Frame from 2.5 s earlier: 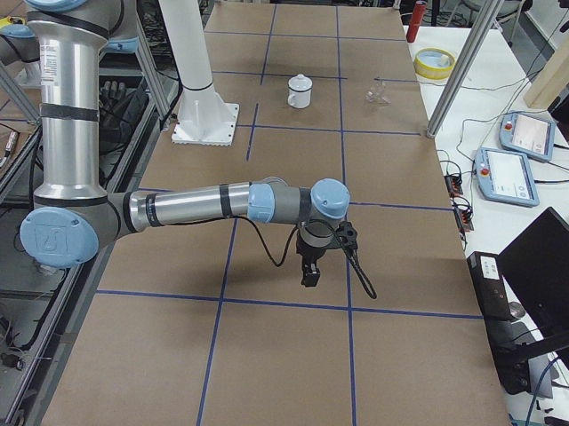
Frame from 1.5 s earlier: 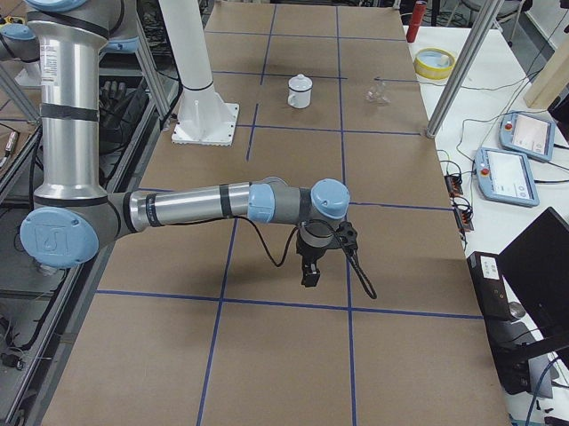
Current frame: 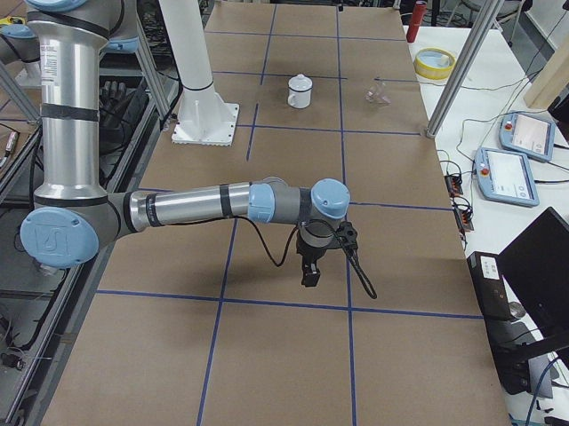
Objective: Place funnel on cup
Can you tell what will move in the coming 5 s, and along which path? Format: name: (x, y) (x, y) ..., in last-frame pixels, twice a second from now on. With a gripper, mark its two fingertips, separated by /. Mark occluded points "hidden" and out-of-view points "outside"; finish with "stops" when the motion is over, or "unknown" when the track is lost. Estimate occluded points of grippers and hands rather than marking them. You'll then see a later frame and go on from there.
white lid with knob: (300, 82) (300, 82) (300, 82) (300, 82) (300, 82) (300, 82) (300, 82) (303, 74) (307, 62) (304, 62) (299, 72)
robot's left gripper: (343, 9)/(339, 16) (328, 39)/(328, 46) (314, 60)/(316, 69) (301, 72)/(303, 82) (299, 77)/(300, 83) (299, 77)/(301, 84) (300, 77)/(301, 84) (301, 78)/(302, 82) (309, 60)/(309, 63) (301, 54)/(301, 58) (296, 70)/(296, 73)

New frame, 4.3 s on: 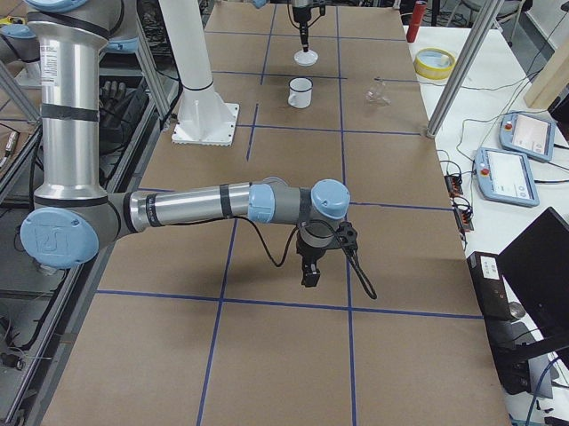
white lid with knob: (306, 57) (301, 67) (297, 77) stops
robot's left gripper: (306, 53)/(305, 56) (296, 61)/(296, 64) (297, 75)/(296, 78) (297, 76)/(296, 79) (299, 70)/(299, 77) (324, 63)/(332, 66) (352, 76)/(364, 70) (367, 89)/(382, 82) (374, 91)/(387, 85) (381, 87)/(389, 83) (386, 85)/(386, 85)

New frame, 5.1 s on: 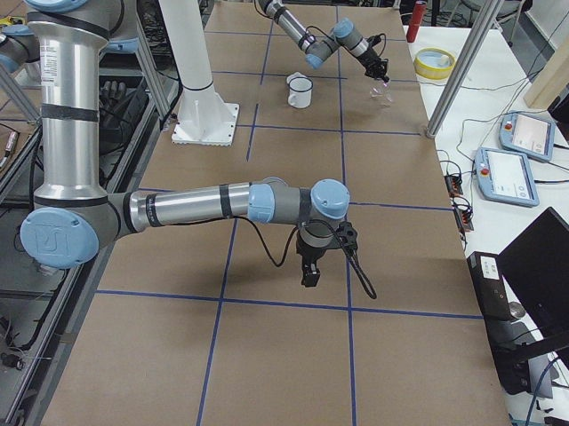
clear funnel: (381, 92) (371, 80) (347, 62) (311, 57) (306, 67) (303, 77) (300, 85) stops
robot's left gripper: (386, 85)/(387, 84) (382, 75)/(383, 75) (355, 56)/(355, 56) (322, 61)/(322, 62) (306, 78)/(307, 79) (308, 87)/(308, 88) (306, 90)/(306, 91) (305, 89)/(307, 92) (306, 69)/(311, 81) (331, 36)/(329, 47) outside/(325, 7)

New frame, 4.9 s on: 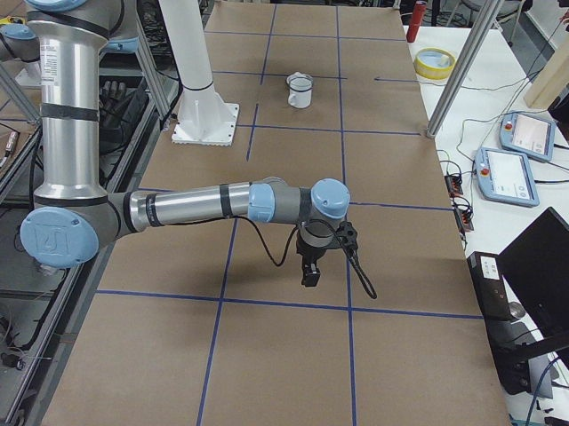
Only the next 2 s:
robot's left gripper: (333, 1)/(327, 10) outside outside stops

